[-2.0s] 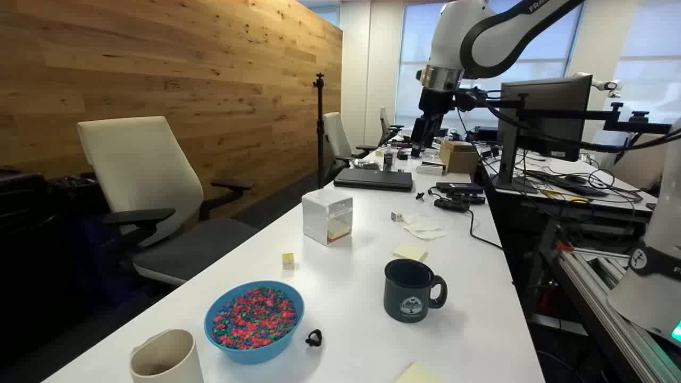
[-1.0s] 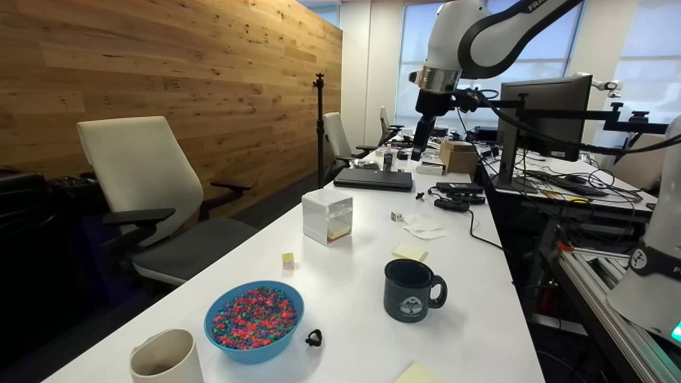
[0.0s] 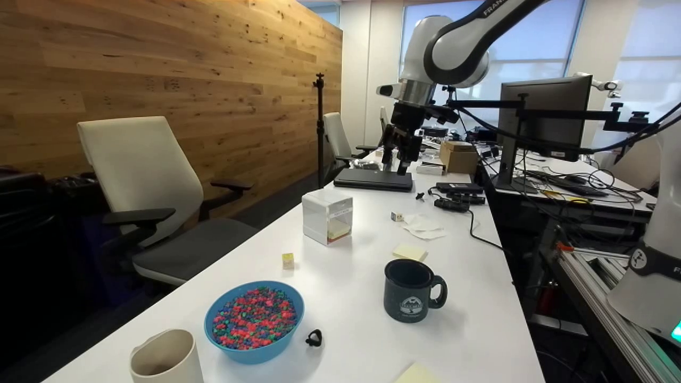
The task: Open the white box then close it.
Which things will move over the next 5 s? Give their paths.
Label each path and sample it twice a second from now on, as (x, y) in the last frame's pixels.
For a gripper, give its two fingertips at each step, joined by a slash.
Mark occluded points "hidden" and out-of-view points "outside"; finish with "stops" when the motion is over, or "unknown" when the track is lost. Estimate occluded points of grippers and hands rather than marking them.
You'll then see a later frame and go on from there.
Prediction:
gripper: (386, 163)/(400, 175) (380, 167)/(396, 178) (377, 165)/(391, 176) (374, 173)/(395, 184) (366, 181)/(392, 191) (359, 188)/(384, 197) (352, 191)/(378, 200) (348, 192)/(373, 201) (346, 193)/(370, 202) stops

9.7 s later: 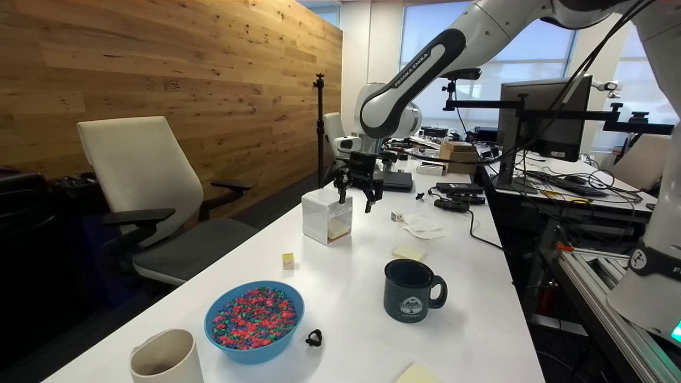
gripper: (344, 203)/(367, 212) (344, 203)/(367, 212) (345, 205)/(369, 214) (346, 207)/(369, 216) (346, 207)/(369, 216) (350, 211)/(365, 217) (355, 219)/(367, 223) stops

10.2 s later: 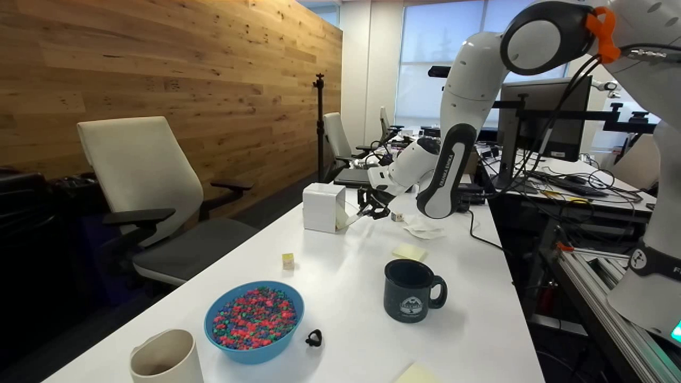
gripper: (358, 214)/(361, 216) (356, 214)/(358, 216) (353, 214)/(355, 216) (351, 214)/(353, 216) (350, 215)/(355, 220) (348, 214)/(357, 223) (344, 207)/(360, 224) (344, 207)/(359, 224) (355, 205)/(373, 221) (372, 198)/(395, 211) (381, 188)/(408, 197)

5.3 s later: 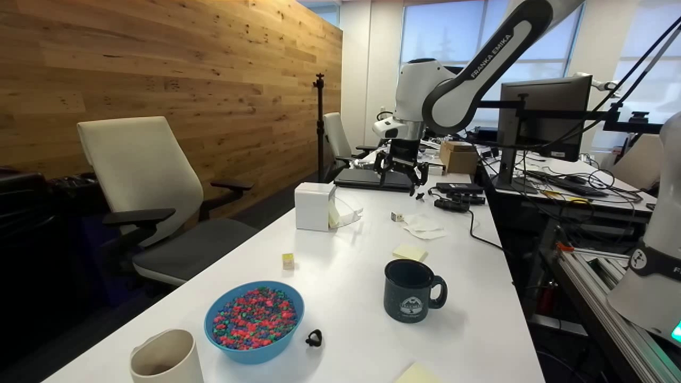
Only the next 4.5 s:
gripper: (383, 185)/(410, 194) (378, 184)/(403, 194) (367, 192)/(390, 202) (359, 194)/(381, 204) (353, 200)/(376, 210) (353, 204)/(376, 214) (350, 205)/(371, 217) (347, 210)/(368, 222) (350, 215)/(361, 221) (351, 215)/(358, 219)

